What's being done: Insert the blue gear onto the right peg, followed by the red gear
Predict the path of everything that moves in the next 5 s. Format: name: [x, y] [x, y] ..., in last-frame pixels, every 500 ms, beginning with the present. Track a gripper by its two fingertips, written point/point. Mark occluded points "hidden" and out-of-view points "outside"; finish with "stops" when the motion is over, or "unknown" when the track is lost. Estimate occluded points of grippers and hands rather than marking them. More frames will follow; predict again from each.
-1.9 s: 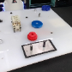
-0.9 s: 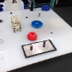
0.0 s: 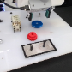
blue gear: [37, 24] [37, 24] [37, 24] [37, 24] [38, 24] [39, 23] [42, 23] [46, 24] [47, 29] [47, 33] [47, 37]
robot gripper: [30, 20]/[48, 18] [29, 26]/[46, 23] [29, 27]/[45, 24] [31, 27]/[44, 25] [32, 26]/[44, 24] [33, 26]/[46, 23] [35, 25]/[49, 23] [38, 27]/[53, 25] [39, 32]/[55, 29] [39, 36]/[55, 33] [39, 41]/[55, 38]

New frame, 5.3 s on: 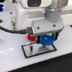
blue gear: [47, 40] [46, 39] [46, 41] [46, 40] [47, 40] [47, 40] [46, 40] [46, 41] [45, 42] [45, 45] [44, 45]
robot gripper: [39, 43]/[55, 40] [38, 43]/[54, 40] [38, 44]/[54, 41] [38, 44]/[55, 41] [39, 43]/[55, 40] [39, 43]/[55, 40] [38, 44]/[55, 41] [38, 44]/[54, 41] [37, 45]/[54, 42] [37, 48]/[53, 45] [36, 41]/[55, 38]

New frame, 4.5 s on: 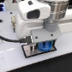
red gear: [32, 36] [32, 36] [32, 36] [32, 36] [32, 36] [32, 36] [32, 36] [32, 36] [33, 36] [33, 35] [34, 34]
robot gripper: [37, 48]/[53, 45] [36, 41]/[55, 38] [35, 35]/[57, 31] [32, 32]/[53, 29] [29, 30]/[49, 27] [24, 33]/[44, 30] [22, 36]/[42, 33] [22, 39]/[42, 36] [23, 39]/[41, 36] [26, 38]/[41, 35] [28, 37]/[40, 35]

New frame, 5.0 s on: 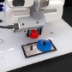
red gear: [34, 34] [35, 34] [36, 34] [36, 34] [38, 35] [40, 36] [42, 37] [45, 39] [47, 39] [46, 39] [45, 41]
robot gripper: [28, 37]/[40, 35] [30, 37]/[41, 35] [30, 37]/[42, 35] [30, 37]/[42, 35] [32, 38]/[44, 36] [34, 39]/[46, 37] [36, 41]/[48, 38] [39, 42]/[51, 40] [41, 42]/[53, 40] [40, 42]/[52, 39] [39, 44]/[51, 41]

